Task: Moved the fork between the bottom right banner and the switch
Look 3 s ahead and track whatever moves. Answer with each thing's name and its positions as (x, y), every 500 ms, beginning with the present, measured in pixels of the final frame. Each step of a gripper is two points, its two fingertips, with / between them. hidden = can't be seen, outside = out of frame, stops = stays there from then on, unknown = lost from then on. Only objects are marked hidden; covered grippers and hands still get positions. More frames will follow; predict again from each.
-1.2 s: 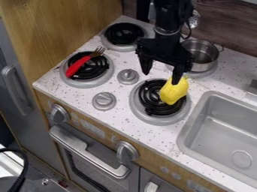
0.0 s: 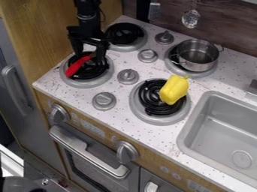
red-handled fork: (84, 63) (83, 63) (82, 63) (90, 67) (103, 73) (116, 79) (123, 83)
black robot gripper: (79, 57)/(99, 64) (71, 58)/(90, 65) (73, 62)/(86, 67) (82, 68)/(93, 71) (95, 74)/(106, 78) (109, 81)/(120, 85) (117, 85)/(128, 89)

